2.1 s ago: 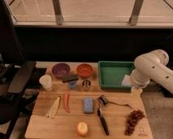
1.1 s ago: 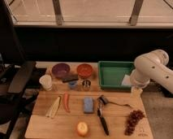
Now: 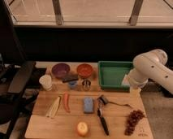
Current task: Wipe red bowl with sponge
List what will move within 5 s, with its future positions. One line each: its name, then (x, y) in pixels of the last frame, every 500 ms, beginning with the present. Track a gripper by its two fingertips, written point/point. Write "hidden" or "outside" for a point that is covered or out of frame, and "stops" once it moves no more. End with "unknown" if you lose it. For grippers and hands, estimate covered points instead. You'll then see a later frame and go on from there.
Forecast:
robot's right gripper: (131, 98)/(125, 82) (114, 100)/(106, 85) (107, 102)/(100, 86) (102, 108)/(95, 93) (95, 116)/(91, 100) (92, 117)/(89, 101) (89, 116)/(87, 101) (88, 117)/(86, 101) (87, 113)/(87, 106) (87, 110)/(87, 109) (88, 109)/(88, 108)

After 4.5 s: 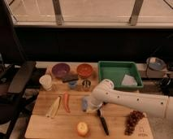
blue sponge: (87, 104) (88, 103) (88, 98) (88, 93) (84, 85) (78, 74) (73, 68) (74, 67) (83, 67) (87, 69) (87, 70)
robot's right gripper: (87, 110)/(87, 109) (88, 109)/(88, 108) (89, 98)/(89, 97) (90, 96)/(89, 94) (87, 88)/(87, 87) (80, 76)/(80, 75) (75, 70)/(75, 69) (76, 70)/(75, 69) (85, 69)/(85, 69) (88, 72)/(88, 71) (89, 73)/(88, 72)

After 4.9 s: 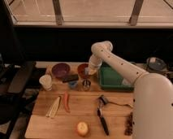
blue sponge: (88, 71) (84, 68) (86, 69) (87, 69) (84, 67) (84, 70) (87, 68) (88, 66) (87, 70) (90, 72) (91, 69)
red bowl: (86, 71) (85, 71) (86, 71) (86, 71) (87, 70) (87, 69) (86, 69) (86, 69) (86, 70) (88, 71) (90, 72)
robot's right gripper: (89, 73)/(89, 73) (85, 71)/(85, 70) (84, 74)/(84, 73) (88, 72)/(88, 71) (86, 68)/(86, 68) (85, 73)/(84, 72) (90, 72)/(90, 71) (89, 67)/(89, 67) (87, 70)/(87, 69) (91, 75)/(90, 74) (94, 71)/(93, 70)

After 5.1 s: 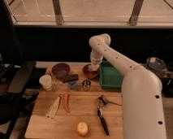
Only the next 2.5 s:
blue sponge: (91, 68) (86, 71) (87, 72) (90, 69) (86, 68) (87, 71)
red bowl: (91, 71) (89, 70) stops
robot's right gripper: (92, 70)/(92, 69) (87, 72)/(87, 71) (88, 75)/(88, 74) (91, 70)/(91, 69) (86, 71)/(86, 70) (88, 74)/(87, 73)

